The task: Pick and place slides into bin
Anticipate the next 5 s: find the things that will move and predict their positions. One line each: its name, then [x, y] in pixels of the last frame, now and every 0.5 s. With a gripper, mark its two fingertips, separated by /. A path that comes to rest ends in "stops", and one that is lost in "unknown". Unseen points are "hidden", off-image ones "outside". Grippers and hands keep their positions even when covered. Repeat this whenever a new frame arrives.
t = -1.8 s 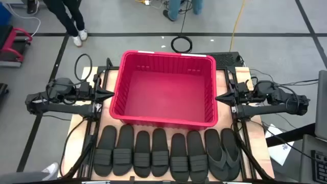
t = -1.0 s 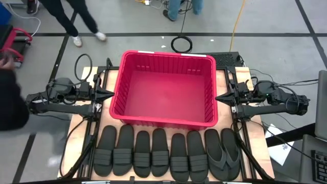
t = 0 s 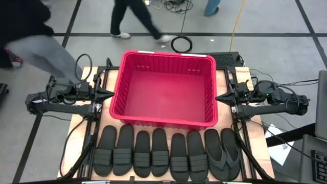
robot's left gripper: [116, 94]/[116, 95] [116, 94]/[116, 95] [116, 94]/[116, 95] [116, 94]/[116, 95] [115, 92]/[115, 93] [114, 87]/[113, 88] [122, 90]/[121, 90] stops
robot's right gripper: [215, 98]/[215, 98] [215, 98]/[215, 98] [215, 98]/[215, 98] [215, 97]/[215, 97] [215, 97]/[215, 97] [214, 95]/[214, 95] [230, 101]/[226, 95] [237, 128]/[233, 124] [237, 145]/[235, 141] [231, 160]/[232, 156] [229, 160]/[232, 157]

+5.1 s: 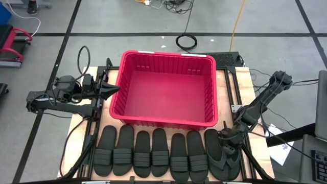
black flip-flop: [231, 154] [231, 154] [232, 154] [232, 154] [233, 156] [235, 160] [235, 161] [235, 154] [234, 147] [235, 134] [235, 105]
robot's right gripper: [229, 159]/[232, 156] [228, 161]/[231, 158] [233, 164]/[233, 164] [227, 163]/[228, 163] [225, 161]/[228, 158] [226, 165]/[227, 164] [232, 168]/[232, 168] [235, 167]/[235, 167] [238, 159]/[238, 159] [239, 144]/[239, 144] [232, 108]/[232, 108]

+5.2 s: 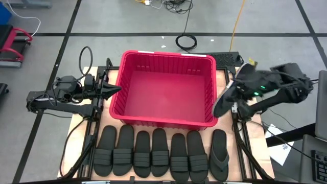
black flip-flop: [234, 90] [204, 79] [202, 85] [200, 91] [197, 96] [194, 99] stops
robot's right gripper: [225, 100]/[225, 100] [202, 87]/[202, 87] [197, 87]/[197, 87] [197, 95]/[197, 95] [197, 102]/[197, 102] [195, 104]/[195, 104] [191, 101]/[192, 100] [196, 93]/[197, 89] [225, 107]/[224, 102] [234, 140]/[233, 136] [230, 158]/[228, 155]

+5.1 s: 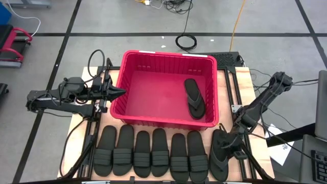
black flip-flop: [219, 155] [220, 156] [221, 157] [224, 160] [226, 147] [217, 105] [203, 83] [192, 84] [184, 90] [175, 97] [174, 98]
robot's right gripper: [228, 161]/[226, 158] [226, 162]/[223, 158] [229, 164]/[225, 160] [232, 170]/[232, 170] [231, 155]/[231, 155] [215, 108]/[215, 108] [206, 87]/[206, 87] [192, 84]/[192, 84] [180, 92]/[180, 92] [176, 98]/[176, 98] [176, 97]/[175, 97]

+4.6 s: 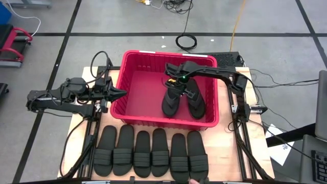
robot's left gripper: [127, 93]/[127, 93] [127, 93]/[127, 93] [127, 93]/[127, 93] [127, 87]/[127, 88] [145, 87]/[145, 87] [164, 91]/[164, 92] [167, 94]/[165, 99] [170, 91]/[167, 98] [170, 95]/[166, 101] [170, 97]/[165, 102] [170, 98]/[169, 99]
robot's right gripper: [176, 98]/[176, 98] [176, 98]/[175, 97] [177, 97]/[174, 95] [179, 71]/[179, 69] [204, 72]/[204, 72] [202, 84]/[202, 84] [206, 87]/[206, 87] [205, 87]/[205, 87] [205, 88]/[205, 88] [205, 89]/[205, 89] [206, 91]/[206, 91]

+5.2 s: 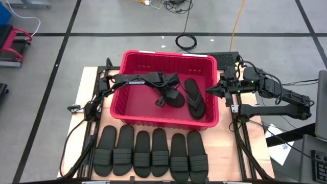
black flip-flop: [168, 94] [172, 98] [174, 99] stops
robot's left gripper: [171, 99]/[171, 99] [172, 104]/[172, 104] [173, 107]/[172, 107] [176, 100]/[173, 105] [183, 84]/[180, 91] [140, 83]/[140, 83] [137, 92]/[137, 92] [143, 96]/[143, 96] stops
robot's right gripper: [206, 91]/[206, 91] [206, 91]/[206, 91] [204, 91]/[204, 91] [204, 91]/[204, 91] [204, 84]/[204, 82] [205, 78]/[205, 77] [199, 76]/[199, 76] [202, 74]/[202, 74] [191, 90]/[192, 87] [191, 101]/[192, 96] [190, 103]/[192, 98]

